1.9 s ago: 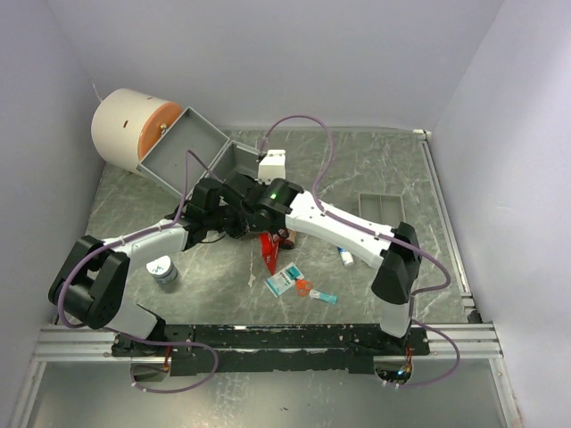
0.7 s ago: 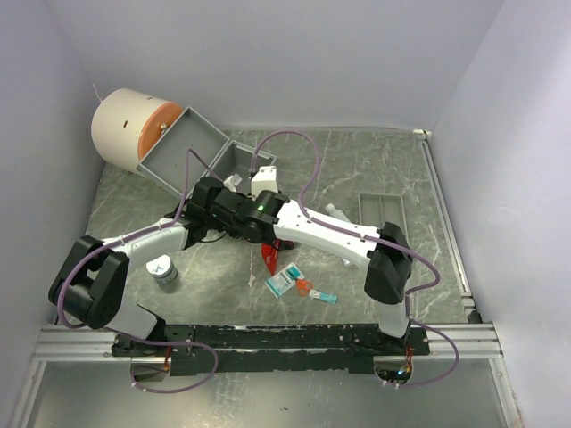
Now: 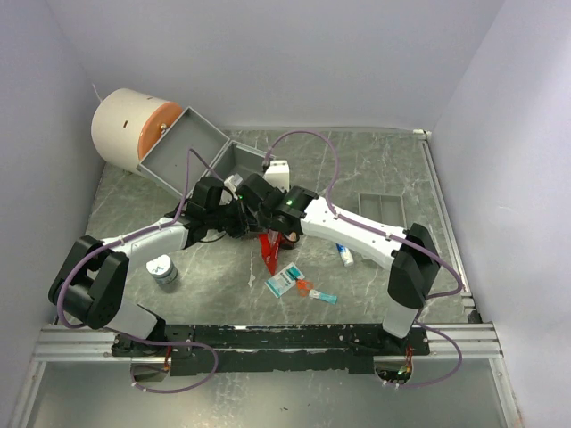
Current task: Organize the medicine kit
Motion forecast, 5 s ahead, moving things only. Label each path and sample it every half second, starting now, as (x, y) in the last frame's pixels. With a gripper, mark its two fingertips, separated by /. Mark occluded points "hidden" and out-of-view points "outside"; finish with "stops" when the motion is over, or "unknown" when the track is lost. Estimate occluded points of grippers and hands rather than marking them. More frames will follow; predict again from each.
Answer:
robot's right gripper: (268, 216)/(280, 216) (274, 231)/(275, 231) (274, 241)/(276, 241) (274, 217)/(282, 218) (267, 221)/(276, 222) (271, 223)/(278, 224) (274, 227)/(283, 228) (270, 229)/(283, 230) (272, 231)/(285, 232) (278, 234)/(281, 234) (270, 228)/(272, 228)

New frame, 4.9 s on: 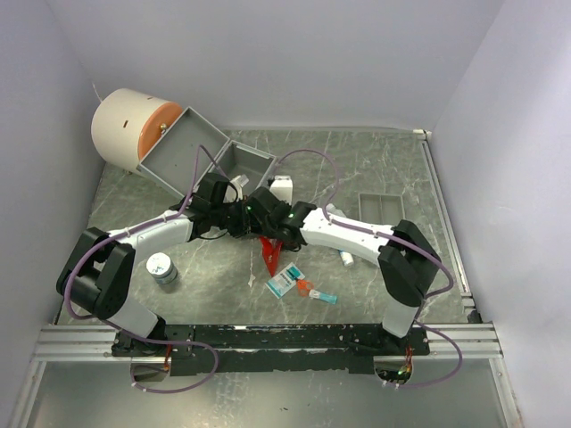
red first-aid pouch: (272, 240) (271, 240) (271, 240) (271, 239) (264, 238) (261, 240) stops
wide white and teal packet: (285, 280) (285, 280) (285, 280) (285, 280) (285, 282) (286, 282) (291, 279) (296, 278) (296, 277) (296, 271) (300, 268)
small orange scissors: (302, 284) (302, 284) (302, 284) (302, 284) (302, 284) (304, 284) (310, 283) (315, 280) stops
robot's left gripper: (267, 234)/(267, 234) (266, 236)/(266, 236) (266, 235)/(266, 235) (266, 234)/(266, 234) (260, 235)/(260, 235) (257, 237)/(257, 237) stops
robot's right gripper: (271, 228)/(273, 228) (267, 228)/(280, 228) (269, 234)/(274, 234) (268, 226)/(279, 227) (301, 259)/(315, 261) (282, 278)/(295, 278) (290, 273)/(303, 274) (299, 258)/(313, 259) (291, 270)/(303, 272) (285, 268)/(297, 267) (286, 257)/(297, 253)

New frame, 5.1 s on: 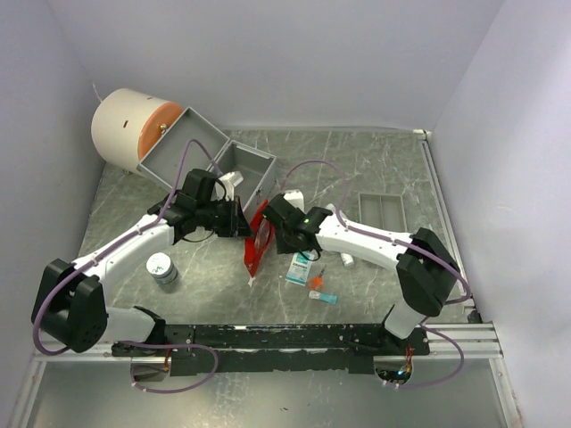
red first-aid pouch: (259, 238) (259, 239) (259, 239) (259, 239) (264, 243) (269, 248) (267, 251) (269, 248) stops
wide white and teal packet: (301, 267) (301, 267) (301, 263) (301, 257) (286, 237) (272, 217) (271, 225) (274, 230) (274, 236) (273, 241) (272, 242)
robot's left gripper: (253, 234)/(253, 234) (253, 236)/(253, 236) (253, 236)/(253, 236) (253, 235)/(253, 235) (262, 230)/(262, 230) (266, 237)/(266, 237) (263, 244)/(263, 244) stops
robot's right gripper: (284, 248)/(294, 247) (289, 261)/(297, 262) (292, 264)/(293, 264) (296, 250)/(297, 250) (287, 217)/(288, 217) (268, 216)/(269, 216) (268, 223)/(269, 222) (272, 229)/(273, 229) (272, 237)/(273, 237) (277, 243)/(278, 243) (273, 233)/(279, 234)

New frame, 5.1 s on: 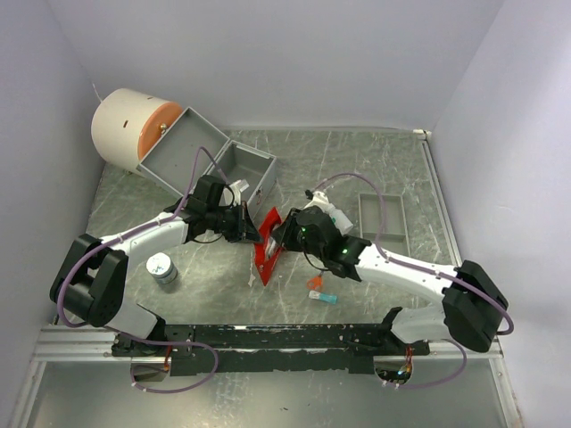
red first-aid pouch: (269, 246) (269, 246) (269, 246) (266, 246) (261, 246) (257, 247) stops
wide white and teal packet: (272, 243) (272, 243) (272, 243) (269, 243) (264, 243) (259, 244) stops
narrow teal sachet: (323, 297) (323, 297) (323, 297) (323, 297) (319, 296) (311, 296) (305, 295) (304, 295) (302, 298) (302, 298) (295, 294)
robot's left gripper: (262, 241)/(262, 241) (262, 241)/(262, 241) (262, 241)/(262, 241) (260, 240)/(260, 240) (255, 243)/(255, 243) (248, 245)/(248, 245) stops
robot's right gripper: (273, 233)/(278, 233) (277, 241)/(278, 242) (272, 230)/(282, 232) (317, 248)/(331, 252) (343, 278)/(356, 284) (341, 299)/(354, 302) (319, 293)/(330, 294) (307, 282)/(323, 284) (299, 294)/(320, 296) (301, 296)/(306, 296) (296, 293)/(300, 293)

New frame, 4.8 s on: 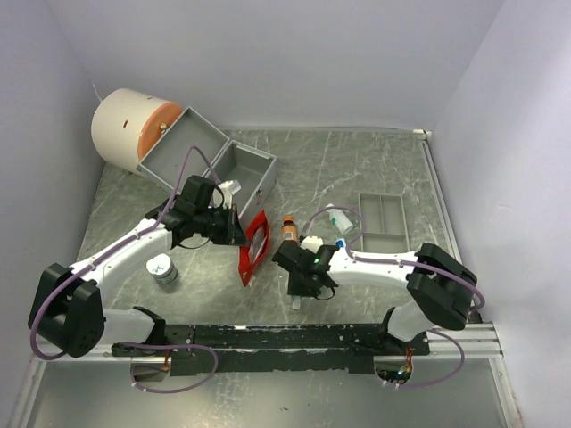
red first-aid pouch: (254, 248) (255, 249) (262, 258) stops
wide white and teal packet: (257, 244) (258, 245) (266, 254) stops
narrow teal sachet: (297, 296) (293, 291) (279, 249) (275, 249) (271, 250) (271, 249) (271, 248) stops
robot's left gripper: (248, 243)/(248, 243) (250, 244)/(250, 244) (258, 249)/(258, 249) (257, 254)/(257, 254) (254, 255)/(254, 255) (254, 254)/(254, 254) stops
robot's right gripper: (293, 292)/(302, 293) (293, 287)/(296, 287) (283, 242)/(286, 242) (269, 238)/(272, 238) (272, 244)/(275, 244) (271, 240)/(275, 241) (271, 237)/(274, 237) (270, 237)/(273, 238) (285, 228)/(295, 231) (317, 265)/(328, 270) (313, 274)/(320, 277)

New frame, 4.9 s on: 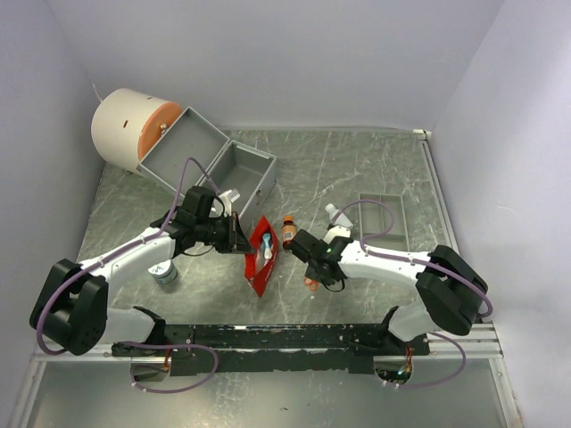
small orange scissors: (314, 280) (313, 280) (313, 280) (313, 279) (314, 277) (309, 252) (279, 232) (265, 238) (260, 249) (264, 258) (267, 261)
robot's right gripper: (314, 274)/(320, 277) (309, 275)/(314, 277) (309, 278)/(314, 280) (310, 280)/(315, 282) (312, 279)/(314, 279) (310, 254)/(311, 255) (280, 234)/(281, 234) (257, 246)/(258, 246) (258, 254)/(259, 255) (265, 262)/(266, 262) (270, 261)/(273, 263)

